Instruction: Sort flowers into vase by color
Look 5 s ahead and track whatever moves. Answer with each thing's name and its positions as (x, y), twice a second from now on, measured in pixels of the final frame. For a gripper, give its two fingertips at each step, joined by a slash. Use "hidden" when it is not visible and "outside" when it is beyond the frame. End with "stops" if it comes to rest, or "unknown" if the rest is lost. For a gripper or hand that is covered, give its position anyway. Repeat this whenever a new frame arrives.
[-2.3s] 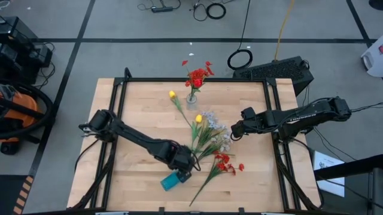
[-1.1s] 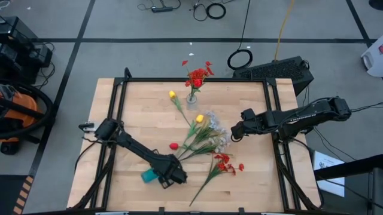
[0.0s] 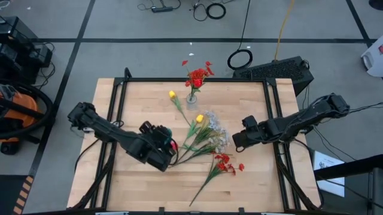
teal vase: (165, 135) (177, 136) (183, 136) (165, 133) (155, 134) (158, 137) (164, 134) (166, 131) stops
robot's left gripper: (163, 129)/(171, 138) (188, 126)/(194, 138) (185, 131)/(188, 141) (161, 126)/(164, 135) (155, 130)/(157, 140) (159, 131)/(161, 141) (166, 129)/(168, 140) (168, 124)/(170, 134) stops
robot's right gripper: (241, 134)/(243, 133) (239, 138)/(241, 137) (233, 141)/(235, 140) (230, 139)/(232, 138) (229, 136)/(230, 136) (228, 136)/(229, 136) (226, 137)/(228, 137) stops

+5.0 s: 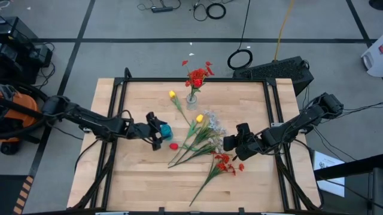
red flower bunch: (219, 170) (219, 170) (219, 170) (219, 170) (219, 170) (219, 170) (218, 170) (216, 166) (225, 148) (230, 126) (225, 94)
robot's left gripper: (167, 124)/(170, 136) (162, 119)/(165, 132) (157, 117)/(157, 130) (149, 116)/(149, 129) (143, 116)/(144, 129) (143, 117)/(143, 130) (143, 117)/(143, 130) (143, 117)/(143, 130) (143, 117)/(143, 130) (143, 109)/(145, 121) (143, 103)/(149, 115)
robot's right gripper: (225, 138)/(227, 138) (225, 138)/(227, 138) (221, 136)/(222, 136) (214, 141)/(214, 141) (214, 160)/(214, 160) (211, 179)/(213, 179) (206, 179)/(213, 181) (212, 176)/(212, 176) (235, 163)/(235, 163) (225, 140)/(225, 140) (215, 107)/(215, 107)

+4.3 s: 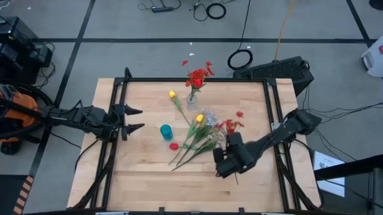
red flower bunch: (232, 137) (226, 105) (221, 79) (214, 77) (208, 76) (202, 75) (201, 73) (200, 71) (196, 72) (194, 77) (192, 77)
robot's left gripper: (143, 112)/(145, 125) (143, 106)/(147, 118) (145, 103)/(151, 114) (148, 104)/(154, 115) stops
robot's right gripper: (232, 148)/(232, 148) (216, 119)/(216, 119) (217, 87)/(217, 87) (211, 88)/(211, 88) (203, 84)/(203, 84) (198, 85)/(198, 85) (198, 84)/(198, 84) (196, 79)/(197, 79) (193, 82)/(193, 82) (191, 89)/(191, 88) (193, 91)/(194, 88)

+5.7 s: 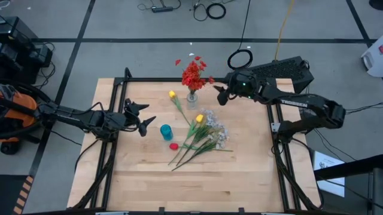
yellow tulip: (190, 134) (190, 134) (190, 134) (190, 134) (190, 134) (190, 134) (190, 134) (190, 134) (190, 132) (191, 125) (186, 117)
robot's left gripper: (149, 105)/(156, 117) (149, 99)/(157, 108) (158, 103)/(166, 112) (176, 110)/(185, 118) (186, 121)/(196, 128) (185, 124)/(194, 131) (185, 125)/(192, 134) (184, 127)/(189, 135) (186, 132)/(187, 135) (189, 129)/(190, 129) (188, 120)/(188, 120)
robot's right gripper: (213, 86)/(217, 81) (224, 97)/(229, 94) (241, 107)/(247, 104) (249, 114)/(254, 111) (247, 114)/(251, 110) (246, 113)/(250, 110) (244, 112)/(248, 109) (243, 111)/(247, 108) stops

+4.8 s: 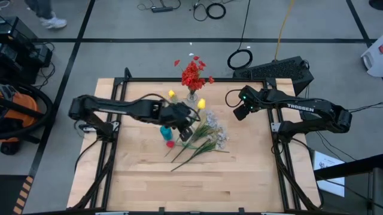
yellow tulip: (191, 120) (178, 112) (165, 103) (161, 102) (159, 102) (158, 104) (159, 106) (159, 108) (160, 111) (159, 113) (155, 113)
robot's left gripper: (190, 123)/(190, 124) (179, 113)/(180, 113) (170, 109)/(171, 109) (167, 110)/(167, 111) (162, 108)/(162, 108) (162, 108)/(162, 108) (163, 110)/(163, 111) (163, 114)/(163, 115) (163, 114)/(164, 118) (161, 111)/(163, 118) (154, 111)/(156, 119)
robot's right gripper: (240, 110)/(245, 107) (240, 111)/(244, 108) (240, 110)/(244, 108) (237, 110)/(242, 107) (236, 109)/(241, 106) (236, 108)/(240, 106) (235, 108)/(240, 106) (235, 108)/(240, 106) (235, 108)/(239, 106) (233, 112)/(237, 111) (229, 114)/(234, 113)

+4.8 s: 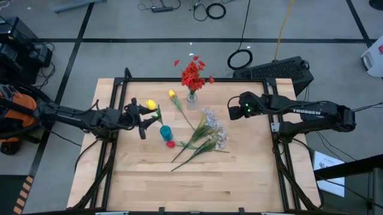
robot's left gripper: (158, 110)/(160, 117) (149, 110)/(151, 118) (138, 113)/(141, 120) (143, 130)/(146, 135) (167, 154)/(168, 158) (184, 162)/(186, 166) (197, 155)/(200, 159) (205, 152)/(208, 155) (192, 149)/(197, 156) (189, 152)/(193, 159) (190, 157)/(191, 159)
robot's right gripper: (232, 113)/(236, 112) (225, 115)/(228, 115) (219, 120)/(219, 120) (233, 125)/(233, 125) (248, 131)/(248, 131) (244, 144)/(244, 144) (248, 143)/(248, 143) (248, 142)/(248, 142) (250, 142)/(250, 142) (249, 141)/(249, 141) (249, 139)/(249, 139)

